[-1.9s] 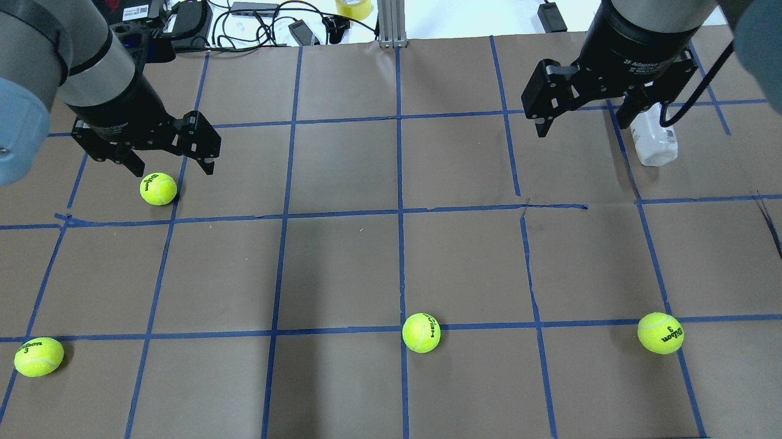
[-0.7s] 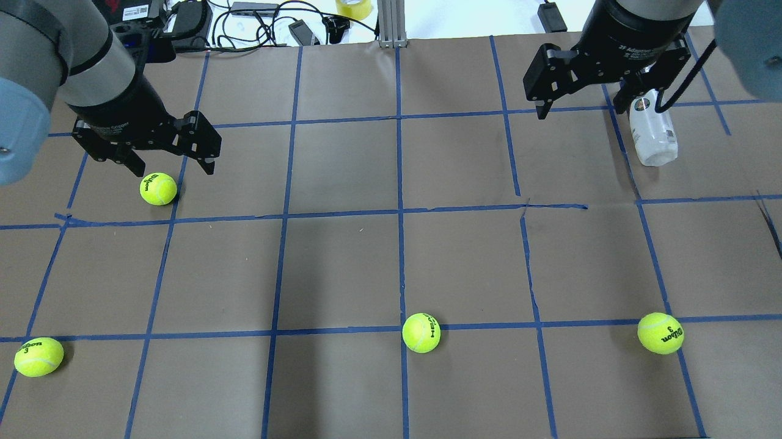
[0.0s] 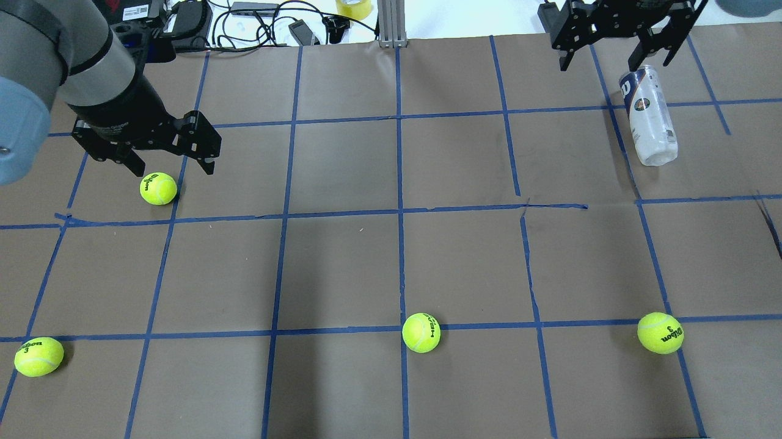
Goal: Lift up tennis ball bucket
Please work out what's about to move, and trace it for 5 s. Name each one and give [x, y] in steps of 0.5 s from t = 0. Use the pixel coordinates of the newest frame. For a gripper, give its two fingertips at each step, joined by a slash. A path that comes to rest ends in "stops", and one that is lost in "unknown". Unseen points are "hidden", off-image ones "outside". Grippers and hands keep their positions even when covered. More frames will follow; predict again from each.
white and blue tennis ball can: [649, 115] [649, 115] [649, 115] [649, 115] [649, 115] [649, 115] [650, 115] [651, 115] [650, 111] [629, 99] [550, 113]
robot's left gripper: [145, 171]/[209, 169] [145, 172]/[209, 169] [145, 172]/[208, 169] [145, 171]/[209, 169] [145, 171]/[209, 169] [145, 172]/[209, 169] [145, 172]/[208, 170] [144, 171]/[207, 169] [142, 171]/[206, 169] [142, 170]/[206, 168] [123, 164]/[187, 159]
robot's right gripper: [578, 49]/[638, 51] [620, 35]/[671, 36] [636, 63]/[681, 67] [626, 79]/[667, 81] [620, 86]/[660, 88] [618, 88]/[658, 88] [620, 87]/[658, 84] [623, 86]/[659, 83] [628, 78]/[659, 77] [599, 60]/[632, 54] [501, 86]/[529, 71]

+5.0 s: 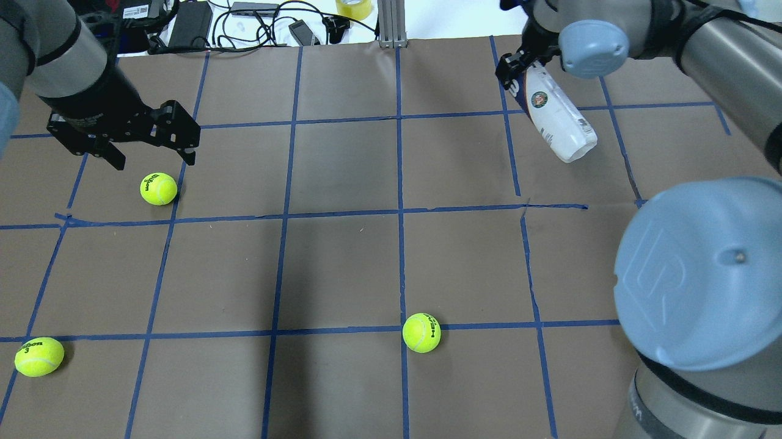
white and blue tennis ball can: [555, 112] [490, 125] [414, 148] [370, 166] [361, 175] [357, 183] [363, 190] stops
robot's left gripper: [126, 164]/[191, 160] [71, 155]/[139, 145] [49, 153]/[117, 139] [46, 152]/[114, 139] [47, 154]/[116, 141] [48, 156]/[117, 142] [49, 156]/[117, 143] [52, 157]/[120, 143] [57, 159]/[124, 146] [86, 162]/[147, 147] [173, 145]/[216, 121]
robot's right gripper: [508, 84]/[537, 69] [418, 116]/[437, 91] [350, 161]/[356, 128] [314, 191]/[311, 158] [306, 203]/[300, 171] [315, 202]/[308, 171] [322, 210]/[315, 180] [325, 207]/[318, 168] [351, 175]/[354, 134] [427, 131]/[444, 92] [511, 100]/[546, 67]

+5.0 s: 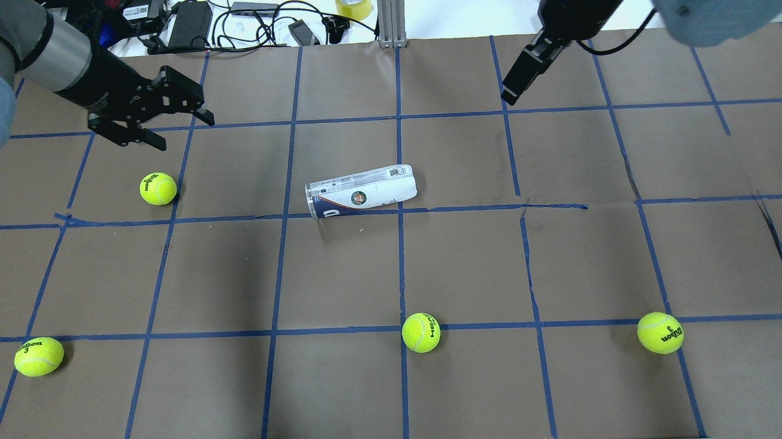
white and blue tennis ball can: [362, 191] [362, 191] [362, 191] [362, 191] [363, 191] [373, 189] [354, 157] [332, 124] [318, 112] [317, 122] [322, 127]
robot's left gripper: [166, 145]/[211, 122] [246, 157]/[278, 132] [278, 183]/[309, 161] [296, 193]/[326, 173] [318, 197]/[346, 177] [329, 196]/[351, 180] [330, 143]/[336, 137] [321, 91]/[322, 89] [318, 80]/[320, 80] [322, 96]/[324, 96] [329, 102]/[330, 102]
robot's right gripper: [506, 100]/[539, 67] [557, 99]/[608, 74] [558, 92]/[623, 76] [563, 93]/[633, 79] [562, 108]/[630, 96] [551, 107]/[620, 101] stops

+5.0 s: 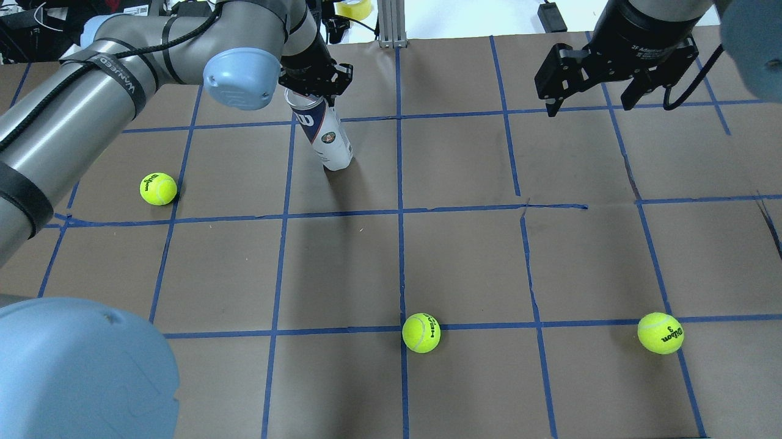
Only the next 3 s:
robot's left gripper: [328, 102]/[330, 102] [326, 104]/[348, 102] [300, 88]/[349, 81] [239, 68]/[293, 61] [207, 92]/[261, 87] [193, 117]/[250, 114] [185, 132]/[242, 131]

